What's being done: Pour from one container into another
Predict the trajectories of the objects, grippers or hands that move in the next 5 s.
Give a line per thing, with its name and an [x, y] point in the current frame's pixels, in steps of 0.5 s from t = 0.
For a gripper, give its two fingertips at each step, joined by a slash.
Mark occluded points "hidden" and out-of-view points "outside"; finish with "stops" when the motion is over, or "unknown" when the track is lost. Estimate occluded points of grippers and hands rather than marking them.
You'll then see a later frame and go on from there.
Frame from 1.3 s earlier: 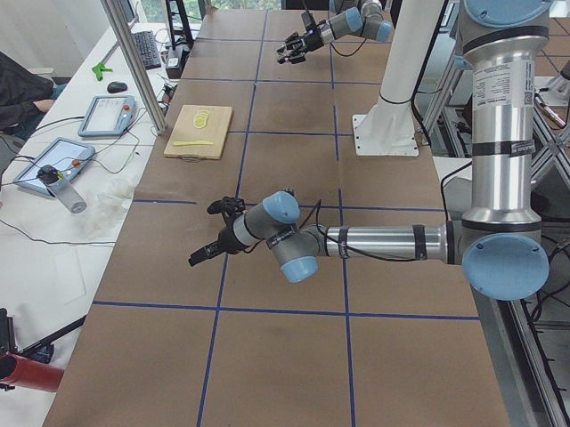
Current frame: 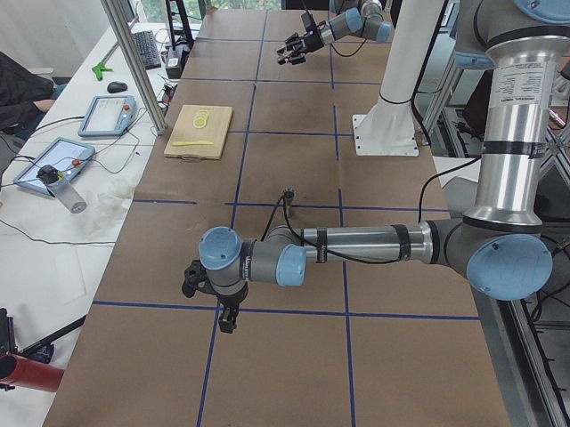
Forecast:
small clear glass cup: [281, 56] [282, 57] [282, 59] [282, 60] [282, 65] [283, 69] [283, 70] [284, 71] stops
robot's left gripper: [233, 325]/[243, 294] [237, 318]/[244, 286] [235, 316]/[243, 284] stops
robot's right gripper: [279, 65]/[278, 57] [279, 65]/[277, 57] [278, 64]/[277, 57] [280, 67]/[278, 60] [280, 75]/[279, 69] [280, 75]/[279, 68] [280, 75]/[279, 68] [281, 77]/[280, 71] stops

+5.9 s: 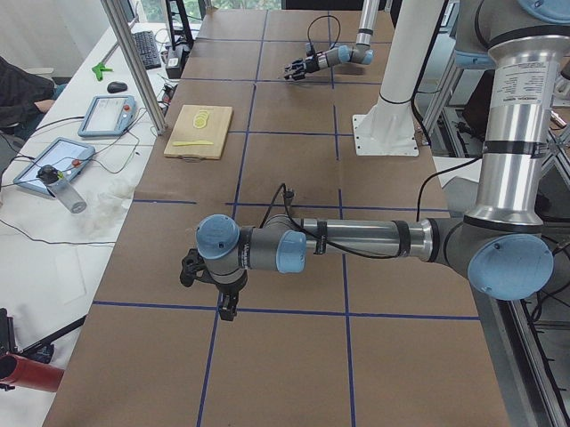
robot's right gripper: [286, 80]/[285, 73] [287, 81]/[287, 71] [287, 79]/[287, 68] [285, 72]/[285, 62] [282, 68]/[282, 56] [262, 52]/[262, 38] [249, 37]/[249, 23] [256, 23]/[252, 10] [275, 10]/[271, 2] [293, 8]/outside [294, 9]/[292, 1]

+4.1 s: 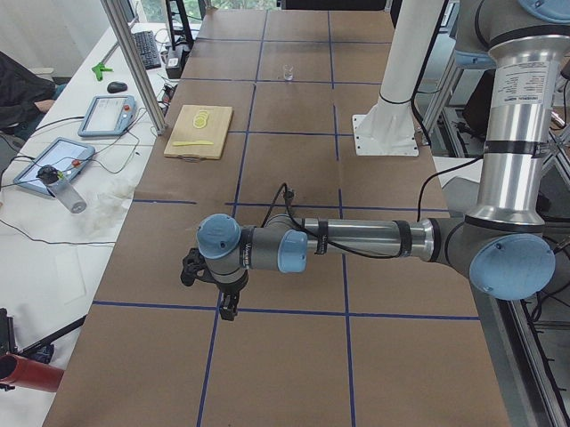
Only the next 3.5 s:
robot's right gripper: [279, 10]/[276, 1] [295, 8]/outside [294, 9]/[291, 1] [294, 12]/[291, 4] stops

